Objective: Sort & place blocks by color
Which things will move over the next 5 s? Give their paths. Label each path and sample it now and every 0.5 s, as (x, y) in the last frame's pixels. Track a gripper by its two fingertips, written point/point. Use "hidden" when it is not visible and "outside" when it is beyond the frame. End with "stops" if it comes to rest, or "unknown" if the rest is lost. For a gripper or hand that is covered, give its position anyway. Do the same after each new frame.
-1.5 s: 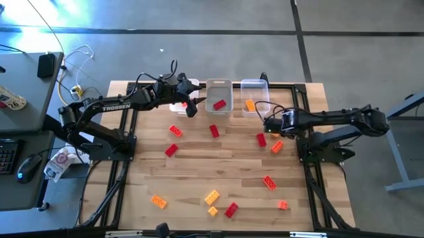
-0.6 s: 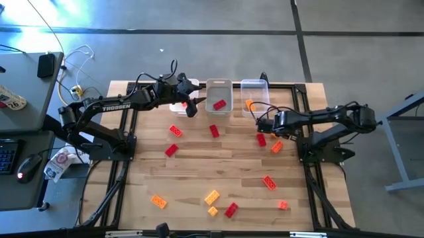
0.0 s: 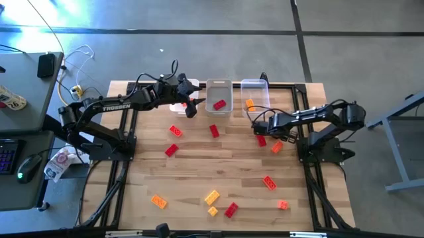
robot's left gripper: (202, 90)/(205, 99) (202, 90)/(205, 99) (201, 91)/(204, 100) (200, 92)/(204, 100) (199, 93)/(203, 101) (196, 97)/(200, 105) (190, 108)/(194, 115) (183, 117)/(187, 124) (174, 132)/(179, 138) (169, 143)/(175, 150) (168, 146)/(174, 152)
robot's right gripper: (272, 133)/(280, 135) (275, 133)/(280, 135) (270, 134)/(274, 135) (260, 120)/(265, 119) (253, 101)/(257, 99) (253, 105)/(258, 104) (251, 105)/(260, 103) (249, 98)/(257, 96) stops

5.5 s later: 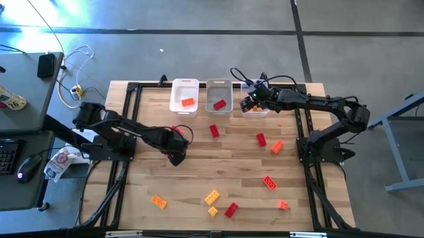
red block: (172, 150) hidden hidden (199, 109) (201, 89) (208, 83) (215, 91) (215, 97) (217, 104) hidden hidden
robot's left gripper: (168, 147)/(174, 154) (172, 148)/(174, 152) (192, 133)/(194, 137) (200, 108)/(202, 112) (203, 86)/(205, 90) (209, 79)/(211, 83) (216, 91)/(218, 95) (214, 97)/(216, 101) (215, 94)/(218, 101) (220, 94)/(223, 101) (223, 99)/(226, 106)
robot's right gripper: (246, 100)/(254, 96) (244, 98)/(253, 95) (242, 98)/(249, 93) (234, 110)/(241, 105) (233, 121)/(239, 114) (237, 118)/(243, 111) (239, 119)/(246, 113) (243, 127)/(250, 121) (249, 145)/(256, 139) (258, 162)/(266, 157) (266, 180)/(274, 174)

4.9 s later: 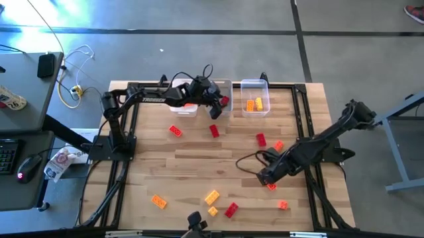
orange-red block: (269, 182) hidden hidden hidden hidden hidden (242, 132) (236, 131) (233, 132) (231, 131) (226, 126)
robot's left gripper: (223, 97)/(226, 105) (224, 100)/(227, 108) (224, 101)/(227, 109) (224, 101)/(227, 109) (222, 94)/(225, 102) (223, 97)/(225, 105) (227, 117)/(225, 126) (231, 126)/(229, 135) (232, 127)/(230, 136) (232, 130)/(231, 136) (232, 131)/(231, 135)
robot's right gripper: (264, 176)/(272, 171) (264, 188)/(273, 182) (266, 189)/(275, 184) (268, 191)/(272, 189) (259, 180)/(263, 178) (248, 153)/(252, 151) (241, 139)/(244, 136) (236, 136)/(237, 132) (232, 140)/(233, 136) stops

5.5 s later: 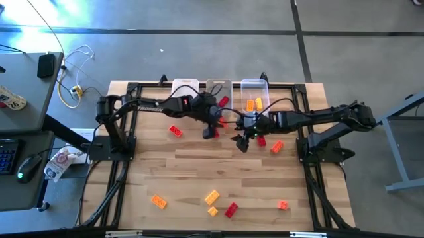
orange-red block: (221, 121) hidden hidden hidden hidden hidden hidden (184, 93) hidden hidden hidden
red block: (261, 139) (261, 139) (261, 139) (261, 139) (261, 139) (261, 139) (261, 139) hidden hidden hidden (218, 105)
robot's left gripper: (223, 120)/(223, 125) (201, 90)/(202, 94) (189, 85)/(192, 89) (187, 88)/(190, 92) (185, 90)/(188, 94) (184, 89)/(189, 95) (184, 87)/(189, 94) (178, 87)/(183, 93) (177, 99)/(181, 106) (182, 106)/(185, 114) (183, 107)/(186, 115)
robot's right gripper: (231, 138)/(235, 130) (238, 136)/(244, 128) (253, 136)/(261, 131) (255, 136)/(264, 132) (257, 141)/(265, 137) (257, 142)/(266, 139) (257, 144)/(265, 141) (257, 145)/(260, 143) (235, 146)/(238, 144) (218, 136)/(220, 133) (218, 107)/(220, 104)

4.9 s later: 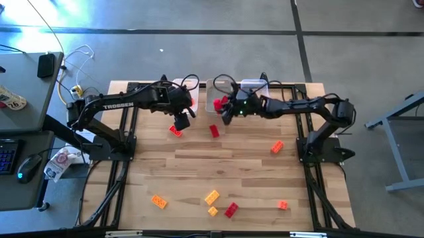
robot's right gripper: (216, 110)/(219, 108) (221, 104)/(224, 101) (221, 104)/(226, 100) (215, 118)/(218, 112) (213, 144)/(213, 137) (215, 162)/(213, 152) (218, 177)/(214, 166) (215, 186)/(210, 176) (213, 194)/(208, 185) (217, 200)/(211, 192) (217, 201)/(212, 193)

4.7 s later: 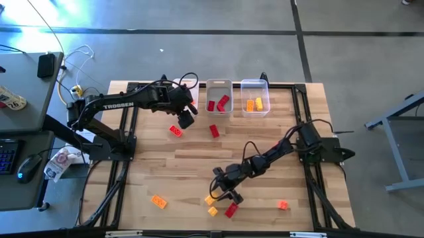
long yellow block: (212, 197) (209, 192) (207, 187) (207, 176) (221, 145) (235, 114) (244, 102) (249, 102) (252, 103) (253, 105) (255, 107)
robot's left gripper: (184, 106)/(189, 113) (184, 106)/(189, 113) (184, 106)/(189, 113) (186, 108)/(190, 116) (186, 107)/(189, 116) (186, 107)/(189, 116) (186, 107)/(189, 116) (186, 107)/(189, 116) (186, 107)/(189, 116) (186, 111)/(188, 119) (182, 116)/(180, 125)
robot's right gripper: (217, 201)/(211, 192) (217, 200)/(213, 195) (215, 198)/(212, 193) (209, 180)/(208, 175) (214, 146)/(216, 141) (234, 115)/(237, 111) (248, 103)/(252, 100) (255, 103)/(259, 101) (257, 102)/(261, 100) (254, 102)/(263, 98) (247, 97)/(255, 92)

